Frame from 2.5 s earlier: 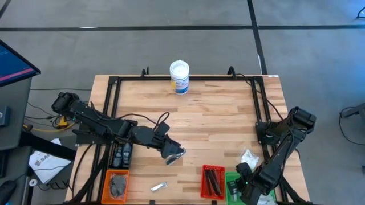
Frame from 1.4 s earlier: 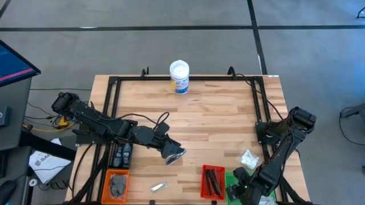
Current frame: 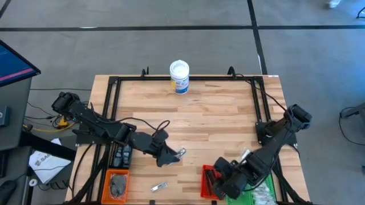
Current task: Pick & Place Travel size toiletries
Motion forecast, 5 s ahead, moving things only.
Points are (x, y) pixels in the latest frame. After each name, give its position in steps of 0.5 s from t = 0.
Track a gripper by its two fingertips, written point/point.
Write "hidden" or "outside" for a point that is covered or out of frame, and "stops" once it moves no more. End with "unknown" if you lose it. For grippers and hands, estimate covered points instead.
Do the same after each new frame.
clear bag of white cotton balls: (249, 159) (249, 159) (249, 159) (249, 159) (249, 159) (249, 159) (249, 159) (249, 159) (247, 159) (240, 159) (224, 151)
robot's left gripper: (178, 154)/(180, 160) (167, 162)/(169, 166) (164, 159)/(164, 159) (158, 156)/(158, 156) (163, 158)/(163, 158) (167, 162)/(167, 162) (169, 161)/(169, 161) stops
robot's right gripper: (215, 185)/(218, 182) (198, 175)/(199, 173) (187, 153)/(188, 151) (183, 141)/(185, 139) (184, 148)/(185, 146) (192, 151)/(192, 151) (223, 150)/(223, 150) (240, 160)/(240, 160) (250, 160)/(250, 160) (240, 160)/(240, 160) (218, 148)/(218, 148)

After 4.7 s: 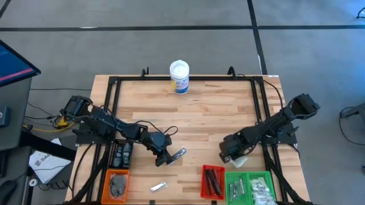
clear bag of white cotton balls: (238, 159) (214, 146) (214, 146) (214, 146) (210, 144) (204, 141) (204, 139) (205, 139) (206, 139) stops
robot's left gripper: (171, 159)/(171, 159) (171, 159)/(171, 159) (172, 158)/(172, 158) (172, 158)/(172, 158) (172, 158)/(172, 158) (179, 145)/(179, 145) (188, 132)/(191, 134) (191, 135)/(194, 137) (199, 134)/(203, 135) (195, 134)/(200, 136) (199, 139)/(203, 142)
robot's right gripper: (232, 158)/(232, 158) (208, 141)/(208, 141) (205, 137)/(205, 137) (227, 140)/(227, 140) (221, 148)/(221, 148) (207, 145)/(207, 145) (213, 146)/(213, 146) (212, 144)/(212, 144) (219, 144)/(219, 144) (220, 143)/(221, 143) (216, 142)/(220, 142)

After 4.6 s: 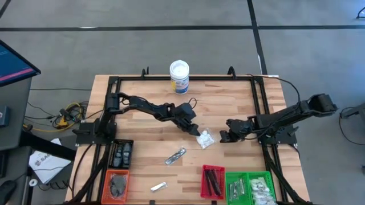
clear bag of white cotton balls: (206, 139) (209, 141) (208, 142) (210, 142) (220, 141) (244, 156) (259, 170) (261, 180) (260, 183) stops
robot's left gripper: (195, 134)/(200, 136) (200, 139)/(205, 141) (200, 140)/(204, 142) (200, 138)/(203, 140) (192, 122)/(194, 123) (183, 119)/(186, 121) (184, 119)/(187, 121) (183, 117)/(186, 119) (183, 117)/(186, 118) (183, 117)/(187, 119) (184, 120)/(187, 122)
robot's right gripper: (220, 142)/(221, 142) (216, 142)/(219, 142) (212, 144)/(214, 144) (212, 144)/(212, 144) (225, 142)/(225, 142) (251, 149)/(251, 149) (268, 165)/(268, 165) (268, 179)/(268, 179) (264, 184)/(264, 181) (267, 190)/(268, 179) (257, 170)/(258, 161)

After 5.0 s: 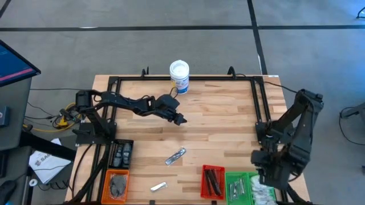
large silver nail clipper: (176, 157) (176, 157) (176, 157) (176, 157) (176, 157) (176, 157) (175, 157) (175, 157) (174, 152) (173, 143) (173, 142)
robot's left gripper: (184, 120)/(187, 122) (185, 130)/(187, 132) (186, 134)/(186, 134) (182, 140)/(182, 140) (173, 152)/(173, 152) (165, 159)/(165, 159) (169, 161)/(169, 161) (168, 161)/(168, 161) (166, 154)/(166, 154) (166, 141)/(166, 141) (165, 150)/(165, 150)
robot's right gripper: (257, 170)/(258, 161) (249, 154)/(249, 153) (240, 153)/(240, 153) (229, 144)/(229, 144) (208, 142)/(208, 142) (189, 139)/(189, 139) (186, 141)/(186, 141) (190, 144)/(190, 144) (190, 143)/(190, 143) (191, 143)/(191, 143) (187, 140)/(187, 140)

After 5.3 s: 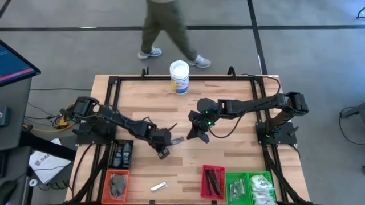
robot's left gripper: (164, 149)/(164, 149) (165, 147)/(165, 147) (165, 146)/(165, 146) (162, 146)/(162, 146) (163, 146)/(163, 146) (164, 146)/(164, 146) (164, 145)/(164, 145) (164, 145)/(164, 145) (165, 144)/(165, 144) (166, 143)/(166, 143) (169, 143)/(169, 143)
robot's right gripper: (187, 138)/(187, 138) (188, 141)/(188, 141) (186, 143)/(186, 141) (182, 144)/(182, 138) (177, 144)/(177, 138) (180, 150)/(180, 145) (178, 149)/(178, 144) (179, 138)/(180, 133) (179, 139)/(181, 133) (182, 141)/(183, 135) (183, 145)/(184, 138)

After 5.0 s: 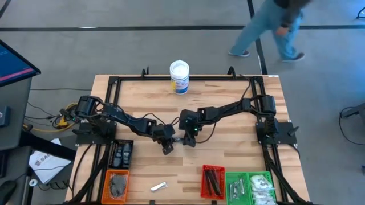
large silver nail clipper: (178, 140) (179, 142) (179, 139) (182, 140) (182, 140) (182, 140) (182, 141) (182, 140) (184, 134) (190, 135) (197, 153)
robot's left gripper: (169, 143)/(169, 143) (170, 142)/(170, 142) (173, 142)/(173, 142) (175, 141)/(175, 141) (175, 144)/(175, 144) (175, 143)/(176, 143) (176, 143)/(176, 143) (176, 143)/(176, 143) (177, 125)/(177, 125) (167, 124)/(167, 124) (165, 139)/(165, 139)
robot's right gripper: (183, 145)/(184, 138) (185, 153)/(185, 148) (183, 145)/(183, 141) (185, 142)/(186, 137) (187, 140)/(189, 134) (188, 148)/(189, 142) (188, 150)/(189, 145) (188, 147)/(188, 146) (187, 138)/(187, 138) (191, 140)/(191, 140) (202, 173)/(202, 173)

